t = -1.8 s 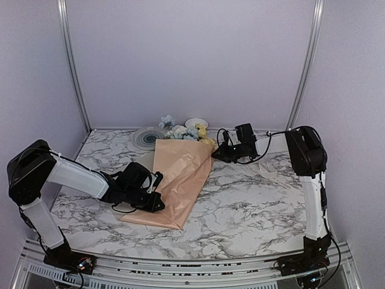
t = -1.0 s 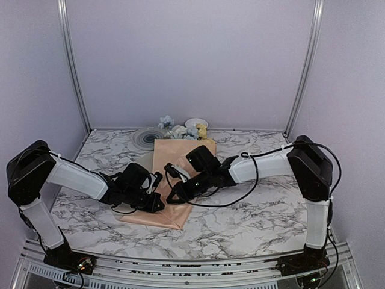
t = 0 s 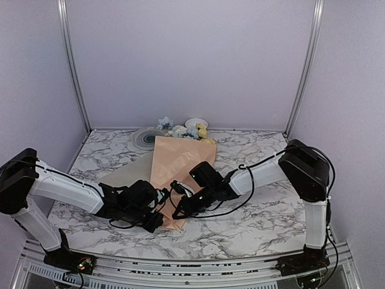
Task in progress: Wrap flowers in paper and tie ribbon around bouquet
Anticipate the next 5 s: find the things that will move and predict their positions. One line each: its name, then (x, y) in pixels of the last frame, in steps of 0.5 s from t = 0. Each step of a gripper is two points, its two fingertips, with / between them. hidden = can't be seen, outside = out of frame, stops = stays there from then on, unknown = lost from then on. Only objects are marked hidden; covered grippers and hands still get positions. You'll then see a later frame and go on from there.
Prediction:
peach wrapping paper: (164, 181) (164, 181) (162, 181) (162, 181) (162, 180) (165, 178) (170, 177) (175, 177) (183, 178) (185, 179) (186, 179)
robot's left gripper: (160, 224)/(160, 224) (130, 223)/(131, 223) (108, 222)/(118, 216) (116, 214)/(121, 205) (117, 204)/(117, 204) (120, 195)/(120, 195) (144, 180)/(144, 180) (167, 184)/(167, 184) (187, 191)/(187, 191) (197, 199)/(197, 199) (197, 200)/(197, 200)
robot's right gripper: (174, 218)/(174, 218) (175, 218)/(175, 218) (175, 217)/(175, 217) (175, 217)/(175, 217) (172, 214)/(173, 213) (159, 202)/(161, 201) (159, 203)/(160, 203) (171, 199)/(172, 200) (191, 194)/(192, 195) (197, 192)/(199, 193) (203, 171)/(210, 179)

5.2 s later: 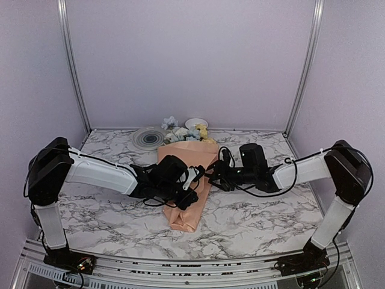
robot's left gripper: (197, 200)/(197, 200) (197, 199)/(197, 199) (196, 199)/(196, 199) (216, 201)/(220, 209) (197, 216)/(201, 222) (196, 225)/(200, 231) (192, 188)/(199, 197) (188, 208)/(192, 215) (195, 229)/(195, 229) (199, 232)/(199, 232) (200, 234)/(200, 234)
robot's right gripper: (201, 173)/(209, 181) (207, 172)/(213, 180) (193, 180)/(194, 181) (194, 176)/(194, 176) (195, 178)/(195, 178) (200, 181)/(200, 181) (203, 183)/(203, 183) (203, 183)/(203, 183) (203, 183)/(203, 183) (219, 173)/(223, 175) (209, 158)/(213, 158)

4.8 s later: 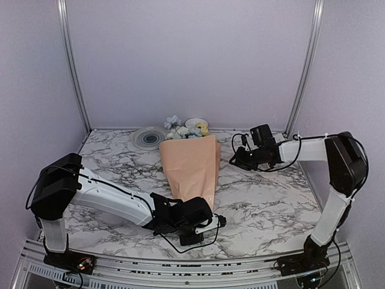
peach wrapping paper: (191, 178) (189, 177) (187, 176) (190, 177) (192, 177) (193, 177) (195, 178) (195, 178) (195, 178) (196, 179) (200, 180)
robot's left gripper: (200, 233)/(200, 233) (202, 234)/(202, 234) (206, 234)/(206, 234) (200, 233)/(200, 242) (197, 200)/(199, 204) (198, 211)/(201, 218) (198, 211)/(201, 219) (198, 210)/(201, 219) (198, 205)/(204, 217) (204, 215)/(207, 231) (210, 224)/(211, 236)
robot's right gripper: (229, 162)/(233, 164) (200, 145)/(211, 144) (175, 174)/(187, 170) (199, 171)/(199, 171) (202, 175)/(202, 175) (199, 176)/(205, 177) (213, 184)/(223, 186) (215, 213)/(220, 215) (218, 216)/(218, 216) (220, 219)/(220, 219) (221, 225)/(221, 225)

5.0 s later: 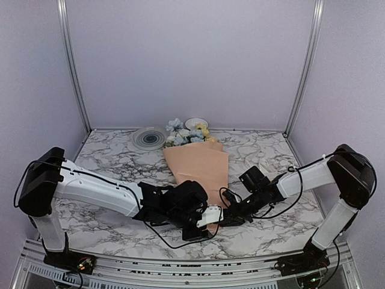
robot's left gripper: (210, 224)/(211, 236) (211, 222)/(212, 226) (207, 221)/(209, 229) (207, 220)/(209, 228) (206, 219)/(209, 228) (206, 218)/(209, 229) (196, 218)/(200, 234) (207, 218)/(209, 230) (207, 232)/(207, 239) (199, 243)/(198, 251) (214, 215)/(216, 219)
robot's right gripper: (221, 225)/(221, 225) (221, 224)/(221, 224) (223, 202)/(231, 204) (215, 176)/(220, 178) (218, 172)/(227, 175) (218, 180)/(218, 180) (215, 176)/(215, 176) stops

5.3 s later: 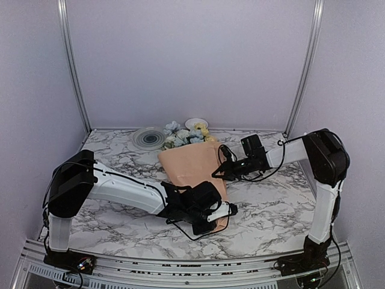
robot's left gripper: (213, 222)/(214, 227) (212, 222)/(214, 228) (210, 222)/(212, 229) (210, 222)/(211, 229) (210, 221)/(211, 229) (204, 195)/(210, 207) (205, 191)/(213, 202) stops
robot's right gripper: (212, 176)/(214, 177) (225, 178)/(235, 180) (221, 205)/(232, 207) (222, 200)/(228, 202) (222, 203)/(222, 203) (221, 206)/(221, 206) (221, 208)/(223, 208) (247, 160)/(254, 162) (244, 153)/(254, 155) (237, 150)/(244, 150) (240, 163)/(241, 163)

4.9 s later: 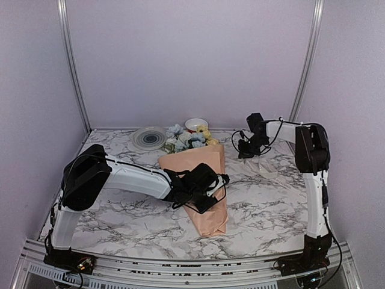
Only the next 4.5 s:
cream ribbon: (272, 175) (268, 175) (266, 175) (266, 175) (266, 175) (265, 174) (264, 172) (269, 175) stops
robot's right gripper: (239, 158)/(240, 158) (260, 112)/(261, 112) (253, 167)/(254, 168) (229, 159)/(238, 161) (227, 164)/(229, 164) (251, 124)/(252, 124) (277, 98)/(278, 98) (247, 147)/(254, 149) (233, 158)/(244, 161) (235, 164)/(243, 164)

